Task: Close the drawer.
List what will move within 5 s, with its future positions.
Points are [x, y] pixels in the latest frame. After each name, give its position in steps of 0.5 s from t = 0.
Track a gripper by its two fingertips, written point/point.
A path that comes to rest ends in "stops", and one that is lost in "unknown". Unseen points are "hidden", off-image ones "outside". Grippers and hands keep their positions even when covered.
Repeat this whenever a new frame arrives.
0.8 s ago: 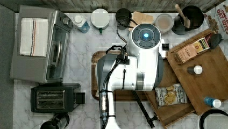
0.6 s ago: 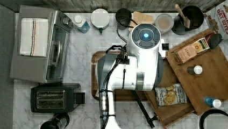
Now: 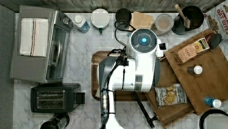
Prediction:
wooden drawer: [166, 91] [166, 91] [166, 91] [166, 91] [166, 91] [166, 91] [168, 90] [175, 86] [183, 81] [191, 76] [192, 76]
robot gripper: [136, 53]/[139, 53] [126, 76]/[128, 75] [121, 87]/[123, 85] [116, 98]/[118, 95] [125, 98]/[126, 95] [132, 97]/[132, 94] [138, 97]/[138, 95] [148, 94]/[148, 92] [159, 89]/[158, 87] [169, 84]/[168, 82] [170, 82]/[168, 80]

